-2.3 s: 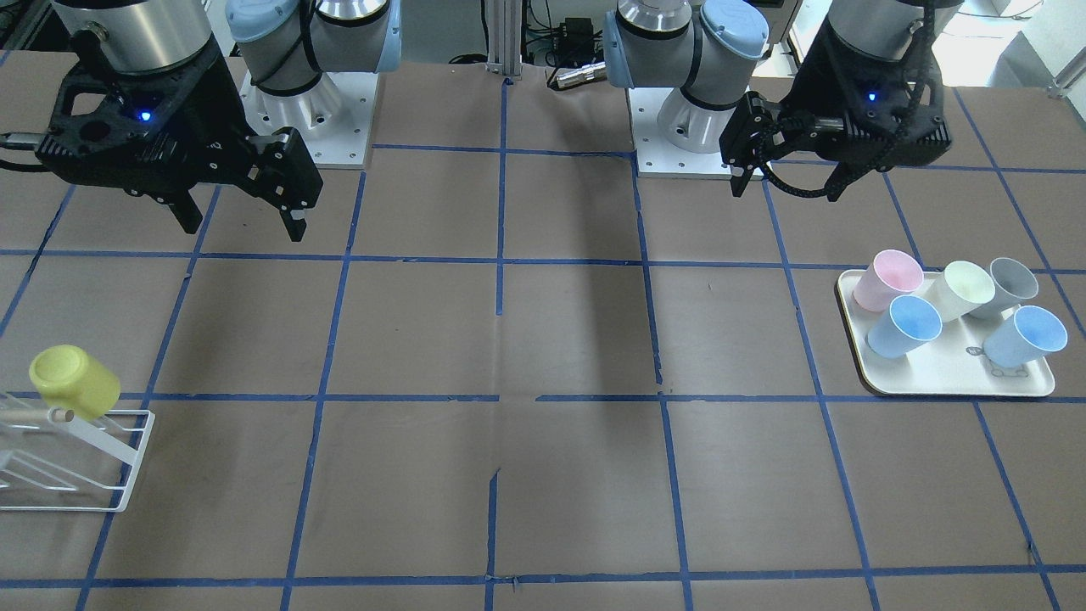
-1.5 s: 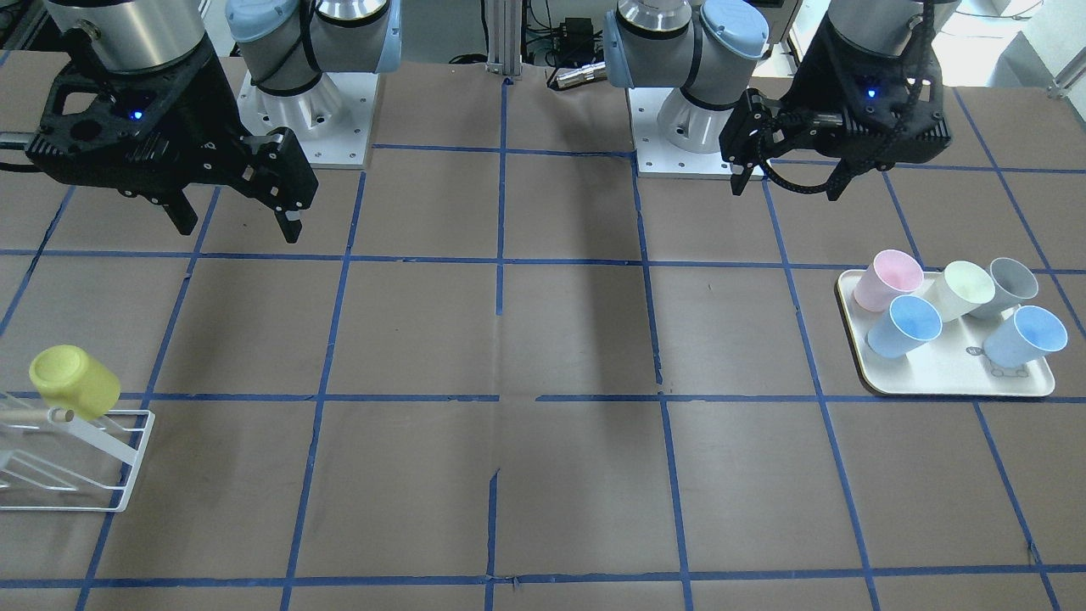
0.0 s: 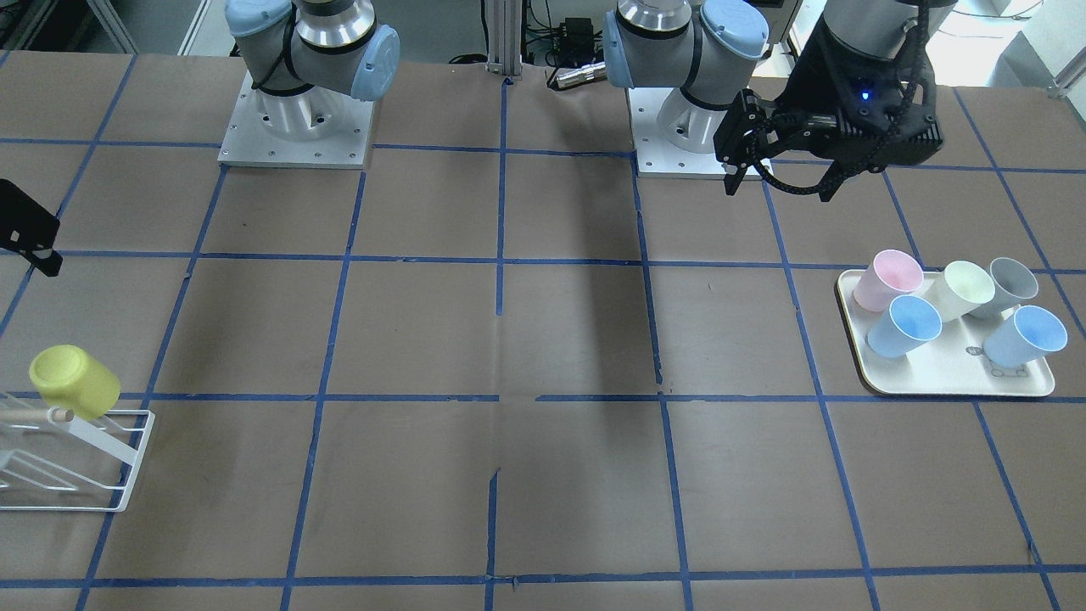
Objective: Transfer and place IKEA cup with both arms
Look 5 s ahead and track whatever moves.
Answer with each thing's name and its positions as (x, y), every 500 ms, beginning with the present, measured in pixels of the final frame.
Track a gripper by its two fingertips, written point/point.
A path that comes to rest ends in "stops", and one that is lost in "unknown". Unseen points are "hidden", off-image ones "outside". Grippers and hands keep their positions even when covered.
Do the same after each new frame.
yellow plastic cup: (75, 380) (75, 380) (75, 380) (75, 380) (76, 382) (77, 384) (67, 377) (46, 359) (27, 341) (67, 285) (192, 221)
robot's left gripper: (818, 196)/(732, 190) (816, 196)/(731, 190) (815, 195)/(730, 189) (815, 193)/(730, 188) (814, 194)/(730, 188) (815, 194)/(731, 188) (816, 194)/(731, 189) (818, 194)/(734, 189) (819, 194)/(734, 189) (801, 196)/(719, 186) (789, 204)/(720, 183)
robot's right gripper: (54, 266)/outside (69, 336)/outside (81, 363)/outside (90, 370)/(6, 366) (105, 371)/(25, 367) (112, 376)/(36, 372) (100, 381)/(43, 378) (80, 374)/(19, 371) (52, 327)/outside (97, 268)/(35, 271) (231, 206)/(196, 224)

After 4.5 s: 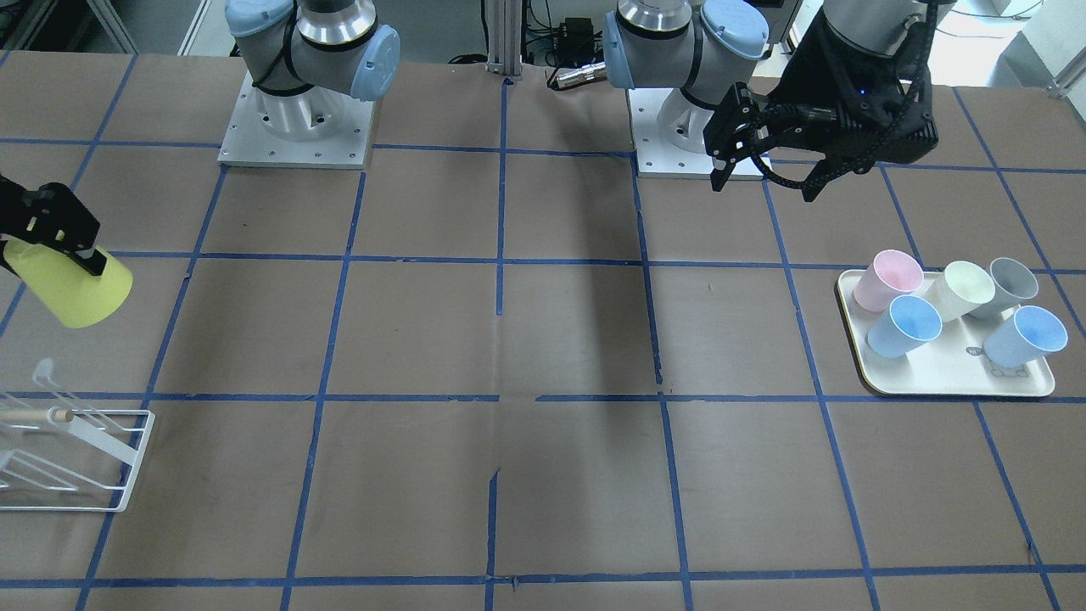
yellow plastic cup: (70, 282) (199, 218) (329, 153) (443, 105) (489, 86) (508, 78) (518, 75) (518, 75) (517, 69) (516, 60) (519, 57)
robot's left gripper: (800, 196)/(717, 186) (789, 205)/(722, 182) (719, 225)/(683, 183) (640, 216)/(637, 158) (560, 192)/(570, 124) (545, 156)/(561, 80) (539, 151)/(554, 84) (535, 147)/(552, 86) (512, 121)/(525, 70) (510, 94)/(512, 87) (511, 88)/(512, 84)
robot's right gripper: (104, 265)/(43, 269) (239, 202)/(204, 220) (349, 133)/(330, 161) (446, 82)/(434, 119) (515, 52)/(499, 99) (522, 48)/(505, 96) (522, 46)/(506, 94) (523, 46)/(506, 94) (523, 49)/(506, 96) (523, 50)/(506, 97) (518, 37)/(496, 100)

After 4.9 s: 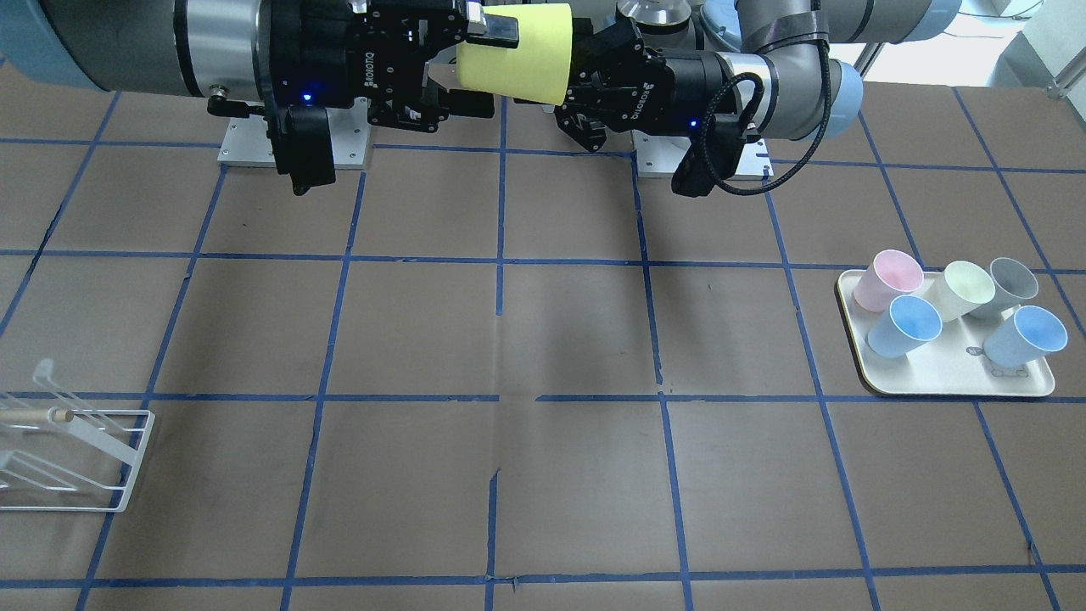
yellow plastic cup: (516, 53) (540, 89) (564, 125) (634, 158) (745, 187) (857, 216) (942, 242) (987, 265) (985, 286) (984, 308) (978, 323)
robot's left gripper: (510, 89)/(512, 83) (513, 84)/(513, 80) (542, 127)/(542, 124) (641, 200)/(640, 199) (751, 225)/(748, 225) (873, 227)/(870, 227) (983, 248)/(980, 247) (1031, 286)/(1028, 285) (1033, 322)/(1030, 321) (1014, 334)/(1012, 332) (998, 340)/(996, 338)
robot's right gripper: (519, 39)/(497, 101) (509, 44)/(491, 110) (443, 128)/(418, 175) (371, 200)/(318, 217) (308, 216)/(238, 206) (316, 243)/(234, 226) (315, 262)/(227, 254) (320, 239)/(231, 238) stops

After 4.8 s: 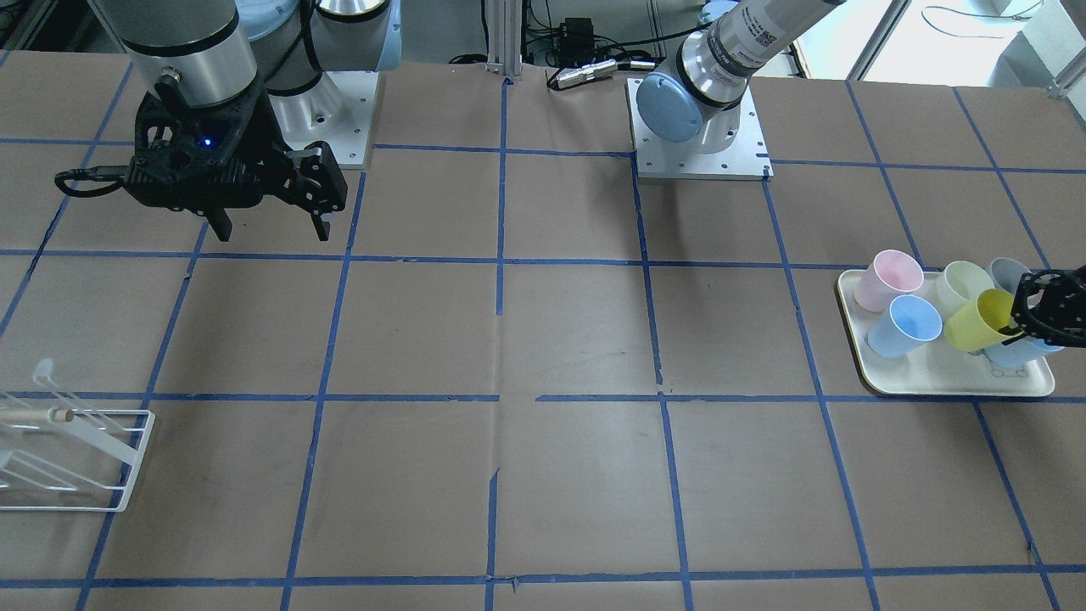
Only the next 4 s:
yellow plastic cup: (983, 321) (972, 325) (962, 329) stops
robot's left gripper: (1003, 339)/(1001, 337) (989, 342)/(987, 340) (982, 347)/(978, 344) (998, 358)/(969, 333) (1021, 355)/(987, 328) (1055, 351)/(1006, 316) (1029, 342)/(959, 305) (915, 292)/(833, 267) (819, 230)/(733, 223)

